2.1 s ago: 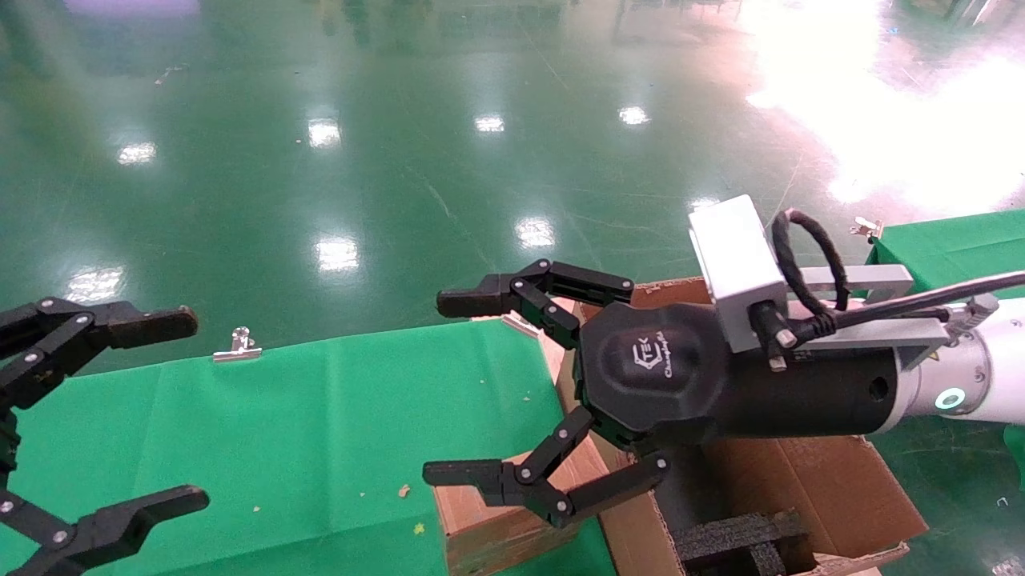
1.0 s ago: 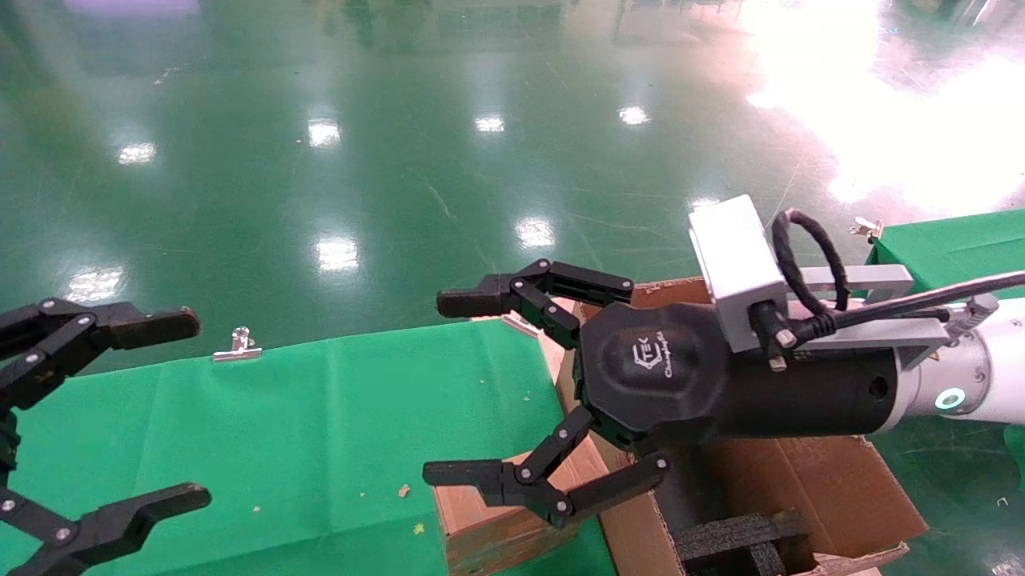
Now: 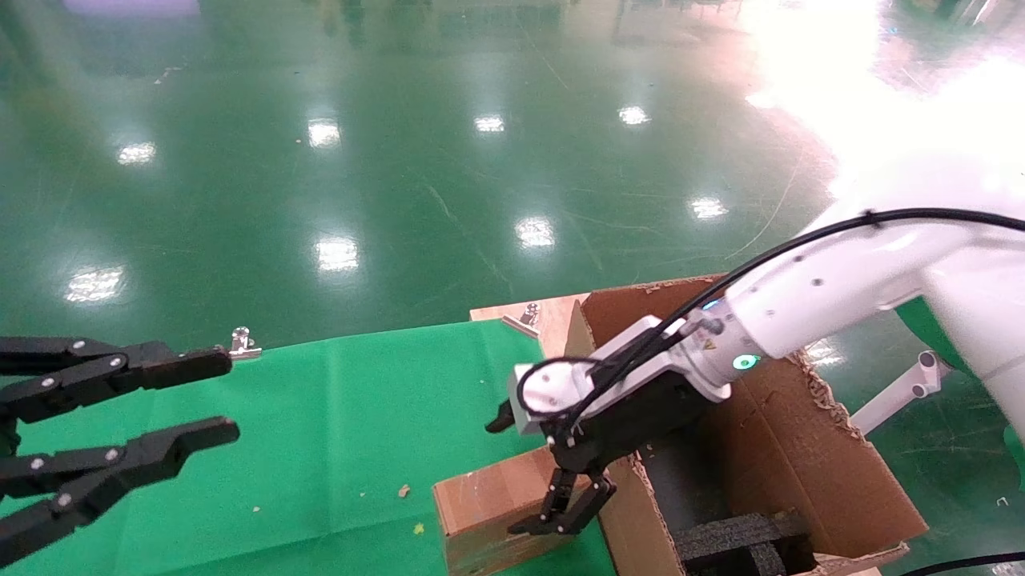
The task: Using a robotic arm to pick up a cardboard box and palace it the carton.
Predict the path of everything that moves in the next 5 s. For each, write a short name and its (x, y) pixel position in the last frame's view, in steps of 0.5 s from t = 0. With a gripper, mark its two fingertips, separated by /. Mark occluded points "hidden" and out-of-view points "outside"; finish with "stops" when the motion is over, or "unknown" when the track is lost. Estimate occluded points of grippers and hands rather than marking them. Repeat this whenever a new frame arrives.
small brown cardboard box: (508, 510) (508, 510) (508, 510) (508, 510) (504, 498) (538, 439) (621, 341) (713, 299) (786, 421) (796, 415) (793, 404)
robot's left gripper: (98, 475)/(95, 391) (107, 442)/(105, 416) (107, 442)/(105, 416) (100, 470)/(96, 394) (76, 513)/(72, 369) (61, 531)/(60, 361) stops
robot's right gripper: (508, 516)/(490, 435) (535, 520)/(503, 450) (543, 517)/(510, 451) (533, 515)/(507, 462) (520, 503)/(508, 476) (501, 434)/(494, 414) (534, 321)/(528, 299) (717, 287)/(714, 267) (787, 389)/(789, 374) (800, 389)/(808, 380) (800, 380)/(810, 373)

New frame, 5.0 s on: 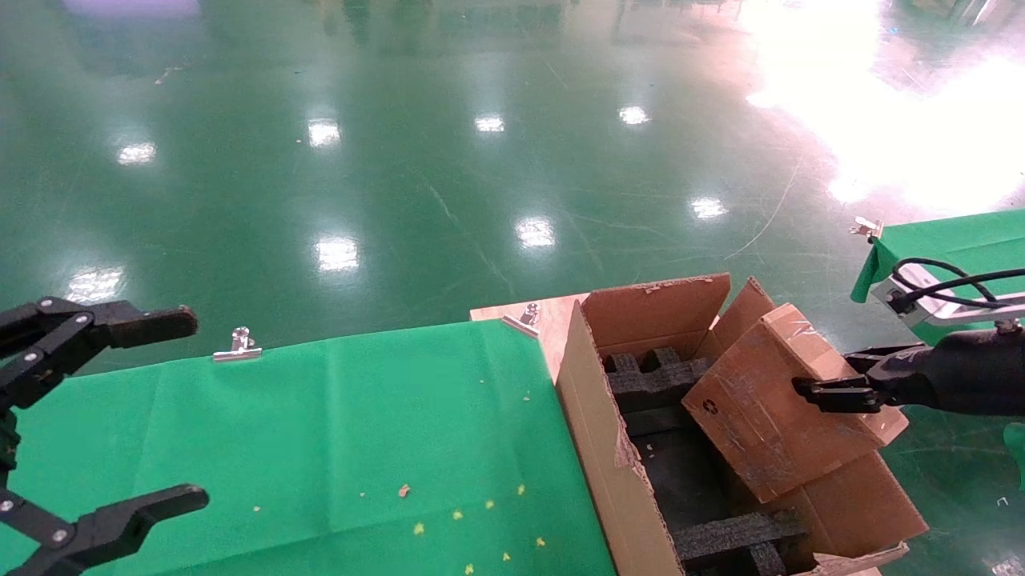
small brown cardboard box: (793, 403) (786, 418) (788, 409) (774, 417) (762, 429) (757, 438) (753, 447) (747, 455) (740, 461) (733, 466) (730, 469)
robot's right gripper: (800, 380)/(810, 372) (799, 386)/(810, 381) (798, 381)/(810, 378) (777, 389)/(789, 386) (756, 407)/(768, 404) (746, 425)/(757, 422) (743, 440)/(753, 437) (741, 442)/(754, 438) (736, 442)/(760, 436) (724, 411)/(765, 400) (683, 312)/(730, 297)

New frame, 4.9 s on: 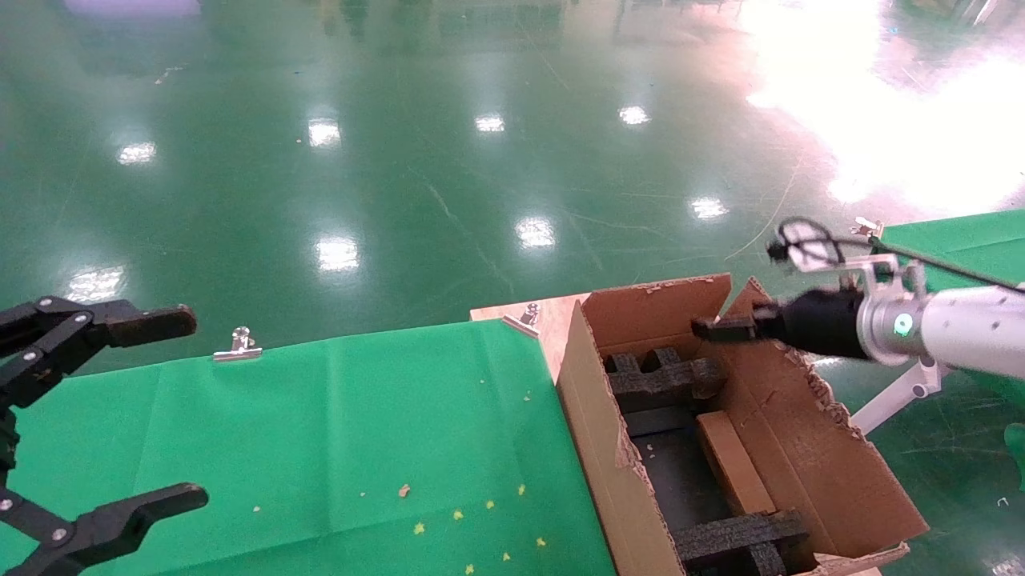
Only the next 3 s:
robot's right gripper: (695, 330)/(741, 316) (652, 278)/(699, 261) (613, 287)/(657, 265) (532, 312)/(571, 276) (466, 348)/(498, 288) (431, 399)/(452, 302) (443, 457)/(450, 318)

